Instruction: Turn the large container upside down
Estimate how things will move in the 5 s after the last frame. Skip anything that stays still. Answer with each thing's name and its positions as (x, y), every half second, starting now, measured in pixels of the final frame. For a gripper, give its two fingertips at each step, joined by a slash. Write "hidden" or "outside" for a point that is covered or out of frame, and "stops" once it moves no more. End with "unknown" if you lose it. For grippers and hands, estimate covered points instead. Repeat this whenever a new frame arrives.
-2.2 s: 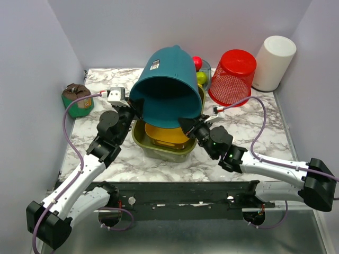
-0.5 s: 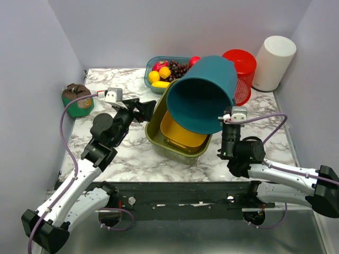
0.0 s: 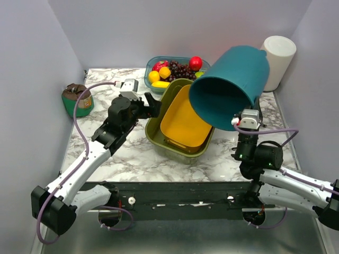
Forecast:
large teal bucket: (229, 88) (275, 95) (269, 101) (262, 107) (255, 113) (252, 120) (250, 122) (249, 118) (247, 111) (243, 109) (243, 109)
olive green tub: (184, 121) (184, 121) (176, 121) (168, 122) (163, 122) stops
yellow plastic bin: (190, 117) (191, 117) (179, 118) (167, 118) (160, 119) stops
robot's left gripper: (145, 102)/(161, 102) (150, 108)/(166, 108) (160, 115)/(160, 115) (133, 121)/(140, 120) (121, 113)/(138, 110) (124, 106)/(141, 104) (127, 106)/(144, 104) (126, 105)/(143, 102) (131, 102)/(147, 100) (198, 100)/(214, 104) (219, 105)/(235, 108)
robot's right gripper: (256, 94)/(258, 94) (285, 102)/(286, 102) (277, 102)/(279, 102) (267, 104)/(268, 104) (256, 109)/(257, 108) (239, 118)/(249, 117) (220, 119)/(235, 117) (198, 107)/(220, 104) (214, 83)/(236, 79) (276, 87)/(294, 97) (283, 107)/(293, 121)

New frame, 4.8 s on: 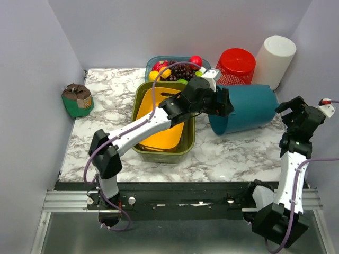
large teal bucket: (243, 109) (243, 109) (242, 108) (232, 110) (229, 114) (230, 115) (230, 115) (230, 115) (231, 115) (232, 116) (233, 116)
robot's left gripper: (216, 104)/(232, 108) (221, 108)/(237, 110) (230, 113)/(231, 113) (221, 116)/(222, 116) (217, 122)/(218, 122) (217, 122)/(217, 122) (217, 122)/(217, 122) (217, 122)/(217, 122) (219, 121)/(220, 122) (222, 127)/(223, 128) (219, 131)/(221, 131)
robot's right gripper: (283, 104)/(296, 118) (287, 104)/(294, 118) (286, 106)/(290, 118) (284, 106)/(287, 118) (279, 106)/(281, 118) (266, 109)/(268, 119) (264, 113)/(264, 123) (263, 112)/(263, 119) (265, 112)/(265, 118) (263, 103)/(268, 112) (257, 102)/(264, 111)

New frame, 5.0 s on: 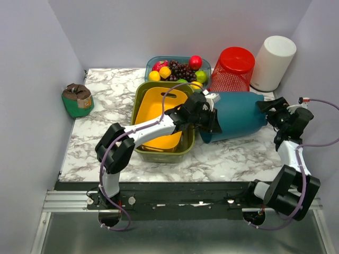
large teal bucket: (233, 116) (230, 113) (229, 111) (229, 108) (228, 106) (223, 105) (223, 107) (236, 124) (236, 125) (234, 123) (234, 122)
olive green tub: (163, 122) (163, 122) (163, 122) (158, 122) (153, 121) stops
yellow plastic bin: (160, 119) (160, 119) (160, 119) (155, 118) (151, 118) stops
robot's left gripper: (219, 131)/(221, 131) (214, 132)/(219, 134) (212, 130)/(220, 133) (201, 125)/(211, 128) (203, 113)/(214, 115) (209, 111)/(210, 111) (213, 115)/(213, 116) (217, 133)/(218, 133) (215, 135)/(216, 136) stops
robot's right gripper: (257, 102)/(264, 111) (252, 103)/(260, 108) (246, 104)/(252, 105) (254, 98)/(266, 102) (251, 97)/(258, 102) (250, 97)/(255, 101) (247, 100)/(254, 103) (272, 104)/(280, 113) (265, 111)/(269, 120) (263, 108)/(266, 114) (262, 107)/(265, 113)

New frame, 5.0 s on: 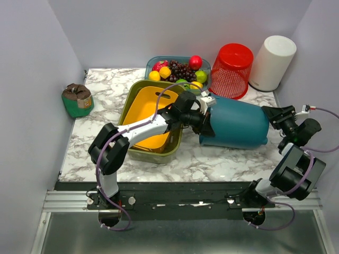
large teal bucket: (234, 122) (233, 120) (234, 117) (251, 115) (259, 117) (257, 110) (254, 99) (252, 98) (251, 100) (250, 99) (250, 102)
robot's left gripper: (214, 135)/(215, 135) (212, 136)/(213, 136) (208, 133)/(211, 135) (217, 131)/(221, 133) (221, 139)/(224, 139) (221, 121)/(227, 123) (222, 112)/(229, 114) (212, 115)/(220, 117) (209, 114)/(217, 115) (205, 114)/(213, 115) (201, 113)/(209, 115)
robot's right gripper: (262, 107)/(265, 113) (264, 107)/(266, 110) (267, 100)/(269, 103) (270, 89)/(273, 91) (259, 92)/(267, 96) (261, 101)/(270, 108) (234, 107)/(244, 111) (229, 107)/(235, 108) (226, 105)/(233, 106) (228, 104)/(229, 104) (231, 109)/(231, 109)

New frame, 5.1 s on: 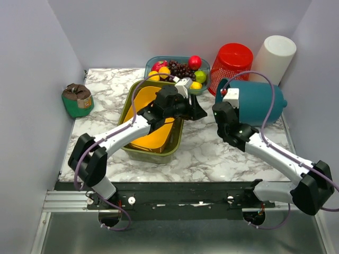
large teal bucket: (250, 103) (249, 103) (249, 102) (248, 101) (246, 103) (245, 105) (241, 105) (235, 107) (230, 123) (227, 129) (227, 130)
robot's left gripper: (199, 112)/(206, 113) (203, 78)/(211, 78) (234, 86)/(243, 87) (230, 101)/(241, 103) (224, 101)/(236, 105) (218, 98)/(233, 102) (225, 108)/(229, 109) (225, 121)/(225, 121) (212, 140)/(212, 140) (207, 148)/(208, 148) (210, 153)/(210, 153)
robot's right gripper: (232, 111)/(232, 111) (241, 129)/(242, 129) (256, 123)/(265, 131) (264, 116)/(275, 126) (266, 118)/(277, 129) (276, 116)/(287, 131) (278, 116)/(289, 130) (284, 118)/(294, 133) (271, 111)/(281, 124) (261, 118)/(268, 130) (263, 111)/(270, 123)

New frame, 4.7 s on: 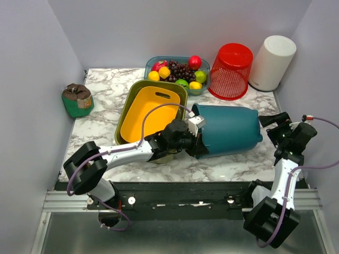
large teal bucket: (227, 130) (227, 130) (227, 130) (227, 130) (226, 129) (227, 130) (227, 129) (228, 124) (236, 114) (242, 120) (241, 120)
robot's left gripper: (208, 151)/(208, 151) (210, 154)/(211, 154) (210, 154)/(211, 155) (210, 155)/(211, 155) (210, 157)/(210, 157) (212, 154)/(213, 154) (211, 154)/(211, 155) (206, 156)/(210, 159) (208, 156)/(215, 161) (219, 152)/(226, 156) (212, 140)/(221, 146)
robot's right gripper: (260, 117)/(267, 129) (265, 109)/(272, 121) (259, 103)/(266, 114) (248, 106)/(254, 115) (254, 106)/(255, 108) (253, 100)/(262, 110) (248, 103)/(254, 113) (250, 101)/(253, 107) (259, 89)/(264, 92) (251, 98)/(256, 100) (250, 96)/(263, 98)

